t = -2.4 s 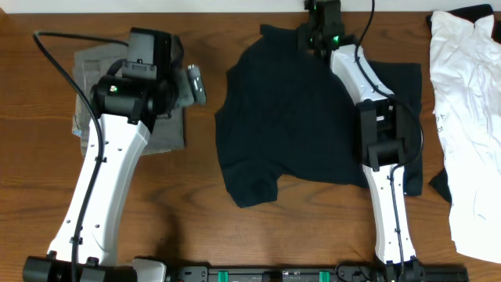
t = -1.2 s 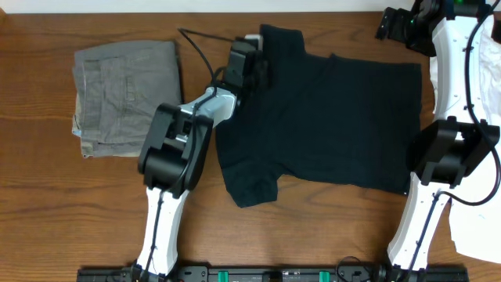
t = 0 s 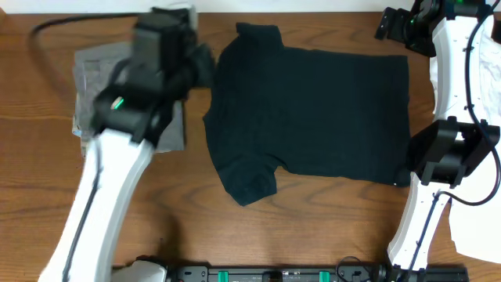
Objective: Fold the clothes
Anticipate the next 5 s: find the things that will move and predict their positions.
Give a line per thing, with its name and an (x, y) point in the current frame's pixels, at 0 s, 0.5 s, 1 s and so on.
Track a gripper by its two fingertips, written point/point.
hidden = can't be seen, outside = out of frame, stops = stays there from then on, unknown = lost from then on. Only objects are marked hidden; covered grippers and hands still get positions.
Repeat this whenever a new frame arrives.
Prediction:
robot's left gripper: (212, 41)/(218, 41) (188, 91)/(205, 91) (192, 121)/(211, 119) (194, 125)/(213, 122) (191, 123)/(211, 121) (191, 125)/(211, 122) (194, 156)/(216, 150) (224, 178)/(244, 171) (229, 186)/(249, 181) (229, 184)/(242, 179) (229, 185)/(243, 181)
robot's right gripper: (378, 33)/(412, 47) (393, 77)/(400, 81) (420, 134)/(437, 146) (417, 175)/(434, 195) (404, 171)/(418, 186) (399, 174)/(413, 187) (402, 182)/(409, 188) stops

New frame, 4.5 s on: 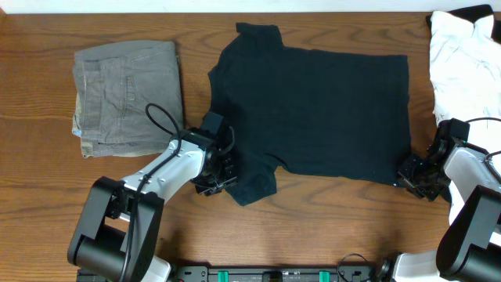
black t-shirt: (305, 112) (305, 112) (305, 112) (301, 118) (298, 122) (297, 124) (300, 120) (301, 114) (301, 107) (301, 103) (301, 100)
robot's left gripper: (229, 184)/(242, 179) (229, 185)/(243, 181) (232, 186)/(241, 183) (234, 186)/(235, 186) (207, 185)/(208, 185) (206, 181)/(207, 181) (213, 171)/(213, 171) (218, 150)/(219, 150) (221, 127)/(222, 127) (223, 105)/(223, 105) (223, 89)/(224, 89)
robot's right gripper: (402, 182)/(408, 188) (402, 182)/(409, 188) (402, 182)/(408, 188) (402, 182)/(408, 188) (404, 184)/(404, 184) (408, 182)/(408, 182) (415, 170)/(415, 170) (412, 157)/(412, 157) (414, 144)/(414, 144) (400, 126)/(400, 126) (401, 123)/(401, 123)

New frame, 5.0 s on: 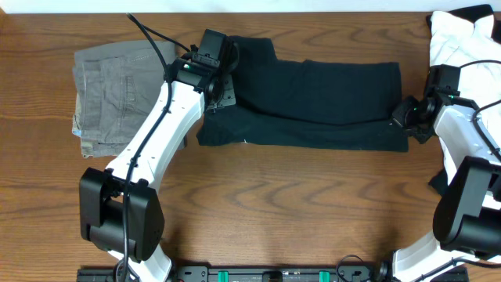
robot's left gripper: (223, 89)/(224, 89) (228, 92)/(229, 92) (228, 90)/(233, 90) (209, 77)/(226, 76) (180, 83)/(198, 80) stops
robot's right gripper: (401, 123)/(401, 123) (402, 118)/(402, 118) (398, 115)/(400, 118) (390, 103)/(408, 114) (393, 110)/(393, 110) (387, 126)/(387, 126) (383, 127)/(383, 127) (383, 115)/(383, 115) (383, 101)/(385, 102) (355, 98)/(355, 98) (302, 124)/(302, 124)

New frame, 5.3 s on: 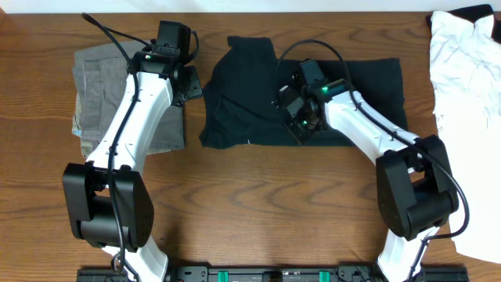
robot's left gripper: (178, 83)/(196, 79) (178, 80)/(196, 76) (178, 80)/(197, 76) (178, 80)/(197, 76) (178, 80)/(196, 76) (158, 80)/(176, 75) (149, 82)/(164, 75) (165, 87)/(180, 82) (165, 87)/(180, 82) (165, 87)/(180, 82) (169, 94)/(184, 89)
robot's right gripper: (293, 132)/(293, 132) (285, 136)/(285, 136) (281, 130)/(281, 130) (279, 115)/(279, 115) (283, 98)/(283, 98) (248, 126)/(253, 116) (245, 133)/(250, 120) (249, 140)/(256, 122) (244, 135)/(250, 123) (244, 130)/(245, 128) (243, 130)/(245, 128)

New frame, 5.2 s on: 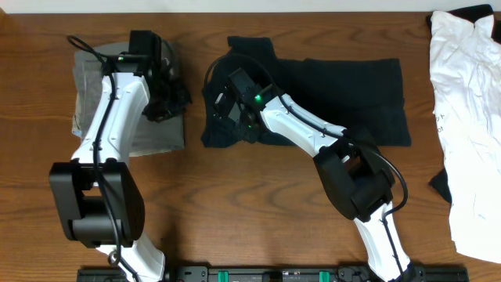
robot's left gripper: (189, 100)/(190, 100) (219, 133)/(220, 132) (219, 135)/(220, 135) (217, 136)/(217, 136) stops
robot's right gripper: (244, 130)/(244, 129) (243, 130)/(244, 129) (242, 130)/(242, 130) (241, 127)/(241, 127) (239, 127)/(245, 120) (242, 119)/(244, 116) (249, 104)/(251, 101) (250, 87)/(257, 80) (250, 88)/(252, 86) (235, 115)/(235, 115) (231, 110)/(231, 110)

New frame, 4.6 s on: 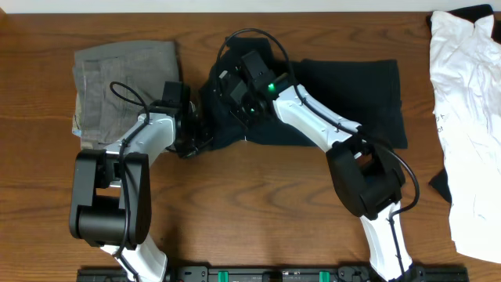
robot's right gripper: (234, 114)/(234, 114) (230, 105)/(230, 105) (234, 92)/(235, 91) (260, 79)/(267, 76) (255, 87)/(263, 83) (253, 99)/(258, 97) (262, 91)/(262, 91) (263, 88)/(274, 84) (265, 93)/(265, 93) (261, 111)/(261, 111) (280, 99)/(280, 99)

